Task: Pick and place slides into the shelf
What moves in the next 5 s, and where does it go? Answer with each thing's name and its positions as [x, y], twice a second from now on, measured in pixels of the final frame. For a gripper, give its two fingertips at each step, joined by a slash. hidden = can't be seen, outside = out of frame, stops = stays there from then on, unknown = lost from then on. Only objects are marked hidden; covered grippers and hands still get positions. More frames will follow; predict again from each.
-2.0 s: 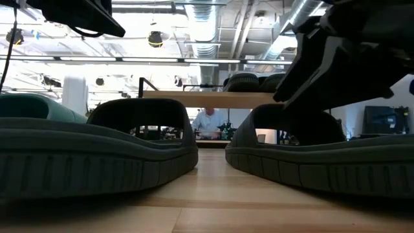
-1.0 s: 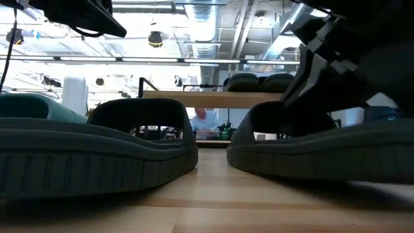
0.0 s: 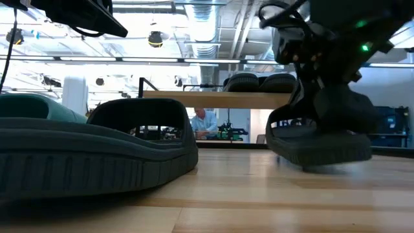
black slide sandal: [317, 138] [317, 102] [312, 129] [301, 134] [291, 138] [295, 139] [299, 129] [299, 131] [298, 134] stops
robot's right gripper: [289, 113]/[289, 112] [291, 89]/[291, 89] [287, 118]/[287, 118] [279, 128]/[279, 128] [281, 131]/[281, 131] [285, 130]/[285, 130] [280, 124]/[280, 124] [279, 120]/[279, 120] [281, 127]/[281, 127] stops

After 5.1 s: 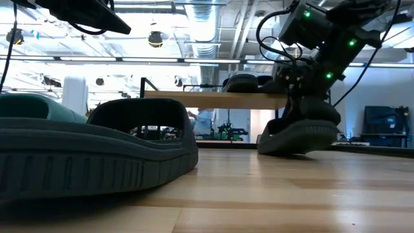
black slide sandal: [297, 137] [294, 144] [294, 144] [294, 144] [294, 144] [294, 144] [293, 144] [288, 143] [281, 143] [276, 142] [273, 142]
robot's right gripper: [282, 127]/[282, 125] [281, 117]/[280, 112] [289, 94]/[287, 91] [309, 115]/[308, 114] [318, 135]/[318, 135] [319, 144]/[319, 144] [312, 146]/[312, 146] [302, 145]/[302, 145] [291, 145]/[291, 145] [283, 144]/[283, 144] [277, 142]/[277, 142]

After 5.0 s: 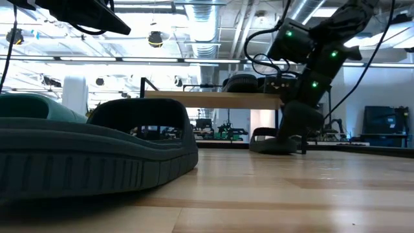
robot's left gripper: [129, 31]/[127, 31] [129, 31]/[127, 31] [129, 31]/[127, 31] [129, 31]/[127, 31] [129, 31]/[127, 31] [129, 31]/[127, 31] [128, 31]/[125, 31] [126, 31]/[123, 30] [121, 29]/[115, 27] [141, 52]/[134, 53] [162, 55]/[156, 58]
robot's right gripper: [277, 142]/[277, 142] [277, 143]/[277, 143] [276, 143]/[276, 143] [276, 144]/[276, 142] [279, 145]/[278, 143] [283, 137]/[282, 135] [278, 110]/[276, 109] [275, 74]/[272, 75] [281, 64]/[278, 64] [301, 55]/[298, 54] [324, 57]/[321, 55]

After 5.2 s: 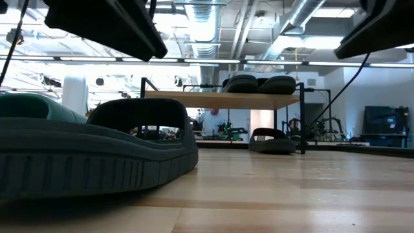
black slide sandal: [97, 151] [97, 151] [97, 151] [97, 151] [101, 148] [106, 139] [141, 112] [193, 84] [228, 89] [239, 92] [246, 110]
robot's left gripper: [162, 55]/[151, 60] [163, 67]/[146, 73] [165, 85]/[146, 93] [163, 101]/[144, 112] [168, 104]/[153, 116] [167, 109]/[163, 113] [180, 96]/[180, 96] [218, 73]/[218, 73] [232, 79]/[232, 79] [239, 82]/[239, 82] [243, 101]/[243, 101]
robot's right gripper: [337, 56]/[334, 54] [363, 44]/[359, 43] stops

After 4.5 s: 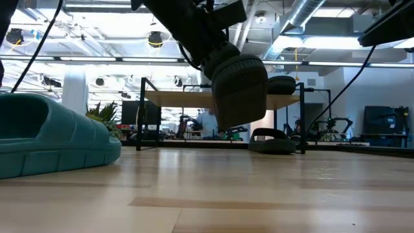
black slide sandal: [239, 92] [246, 110] [244, 117] [246, 125] [244, 134] [241, 139] [249, 128] [243, 127] [243, 127] [252, 137] [250, 139]
robot's left gripper: [239, 82]/[239, 82] [243, 101]/[243, 101] [240, 106]/[240, 106] [244, 117]/[244, 117] [238, 118]/[238, 118] [241, 123]/[241, 123] [247, 114]/[247, 114] [241, 114]/[241, 114] [242, 114]/[242, 114] [251, 124]/[251, 124] [248, 122]/[248, 122]
robot's right gripper: [363, 43]/[358, 43] [365, 43]/[361, 43] [365, 45]/[361, 45] [365, 45]/[361, 45] [367, 44]/[363, 44] [368, 44]/[363, 44] [368, 44]/[363, 44] [367, 44]/[363, 44] [367, 44]/[362, 44] [373, 44]/[368, 44] [387, 40]/[381, 41]

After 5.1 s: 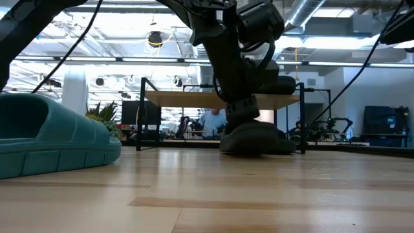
robot's left gripper: [247, 122]/[247, 122] [246, 121]/[246, 121] [248, 120]/[248, 121] [246, 117]/[247, 121] [249, 116]/[249, 120] [254, 116]/[254, 120] [253, 126]/[253, 127] [251, 132]/[251, 132] [252, 132]/[252, 132] [254, 141]/[254, 141] [253, 145]/[253, 145]

